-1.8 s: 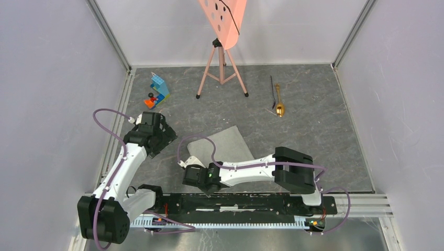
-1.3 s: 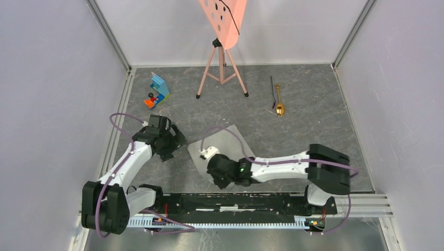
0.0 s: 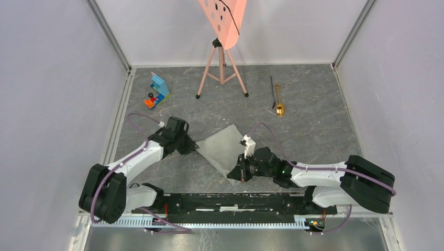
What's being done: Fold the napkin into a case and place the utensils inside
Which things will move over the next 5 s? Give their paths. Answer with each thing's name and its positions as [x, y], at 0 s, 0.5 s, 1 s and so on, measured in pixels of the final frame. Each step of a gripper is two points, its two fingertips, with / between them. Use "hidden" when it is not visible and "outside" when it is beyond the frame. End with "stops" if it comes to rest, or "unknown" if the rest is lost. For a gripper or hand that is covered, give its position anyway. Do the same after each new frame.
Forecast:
robot's left gripper: [196, 147]/[197, 147] [210, 140]/[210, 140] [218, 137]/[218, 137] [218, 138]/[218, 138] [218, 139]/[219, 139] [212, 138]/[227, 136] [209, 135]/[210, 135] [218, 135]/[218, 135] stops
robot's right gripper: [228, 176]/[228, 176] [238, 175]/[238, 175] [241, 175]/[241, 175] [240, 175]/[246, 171] [240, 170]/[246, 165] [245, 169]/[245, 169] [244, 169]/[244, 169] [244, 169]/[244, 169] [245, 168]/[251, 164] [212, 162]/[219, 153] [206, 157]/[211, 150]

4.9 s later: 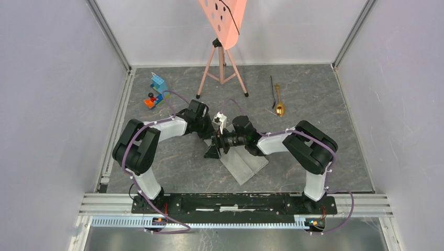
robot's left gripper: [218, 136]/[218, 136] [218, 136]/[218, 136] [218, 136]/[218, 136] [216, 131]/[225, 128] [214, 142]/[214, 142] [215, 135]/[215, 135] [209, 128]/[223, 126] [229, 160]/[244, 163] [240, 169]/[255, 172] [242, 174]/[253, 177] [245, 176]/[245, 176]
robot's right gripper: [204, 156]/[209, 148] [218, 171]/[223, 164] [235, 187]/[238, 180] [239, 169]/[244, 164] [244, 170]/[246, 169] [234, 171]/[236, 170] [241, 148]/[254, 142] [251, 168]/[253, 167] [267, 144]/[283, 146] [277, 148]/[294, 151] [264, 152]/[277, 152]

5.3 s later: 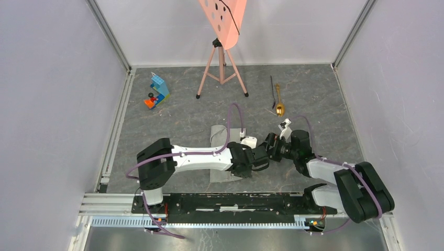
robot's left gripper: [243, 174]/[243, 174] [243, 174]/[243, 174] [243, 174]/[243, 174] [244, 174]/[244, 174] [224, 148]/[230, 146] [222, 133]/[222, 133] [221, 134]/[221, 134] [219, 133]/[219, 133] [219, 135]/[220, 135] [209, 139]/[210, 139] [207, 142]/[207, 142]
robot's right gripper: [251, 152]/[260, 155] [242, 151]/[250, 156] [242, 148]/[247, 151] [243, 146]/[244, 146] [241, 137]/[241, 137] [238, 134]/[238, 134] [225, 131]/[225, 131] [223, 143]/[223, 143] [221, 143]/[221, 143] stops

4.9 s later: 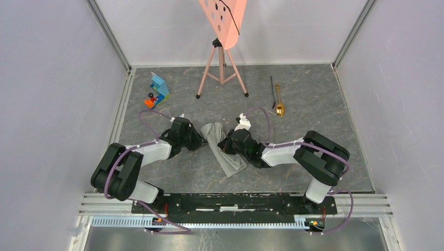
robot's left gripper: [207, 142]/[207, 142] [205, 144]/[205, 144] [201, 142]/[203, 141] [207, 130]/[220, 125] [209, 131]/[213, 130] stops
robot's right gripper: [219, 144]/[219, 144] [217, 143]/[217, 143] [217, 146]/[217, 146] [217, 146]/[217, 146] [215, 144]/[216, 144] [210, 140]/[220, 133] [207, 134]/[213, 129] [207, 132]/[214, 127] [208, 133]/[214, 129] [209, 133]/[215, 129] [211, 133]/[212, 132]

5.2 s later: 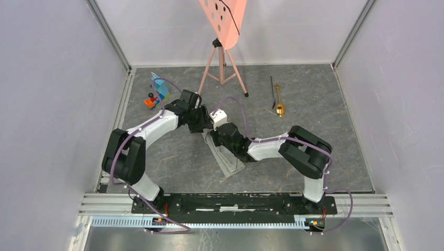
robot's left gripper: [204, 131]/[213, 128] [192, 135]/[198, 134] [203, 131]/[209, 131] [206, 130]/[211, 131] [205, 130]/[209, 131] [206, 130]/[206, 130] stops

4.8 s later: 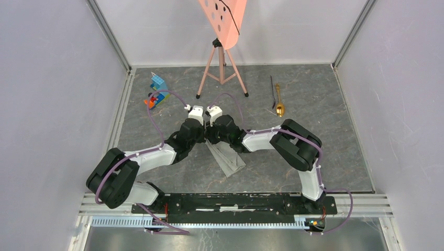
grey cloth napkin: [224, 151] [222, 151] [222, 150] [221, 149] [220, 148] [219, 147] stops
robot's left gripper: [203, 130]/[203, 130] [203, 130]/[203, 130] [200, 129]/[200, 129] [201, 129]/[201, 129] [199, 131]/[199, 131] [198, 130]/[198, 130] [186, 127]/[193, 125] [190, 132]/[196, 130] [183, 130]/[193, 125] [192, 145]/[195, 141] [195, 143]/[197, 140]
robot's right gripper: [206, 135]/[206, 134] [204, 131]/[204, 131] [206, 134]/[209, 132] [205, 132]/[206, 131] [201, 131]/[203, 130] [201, 131]/[202, 131] [199, 130]/[201, 130] [198, 129]/[198, 129] [202, 130]/[208, 126] [200, 138]/[205, 131] [201, 138]/[205, 132]

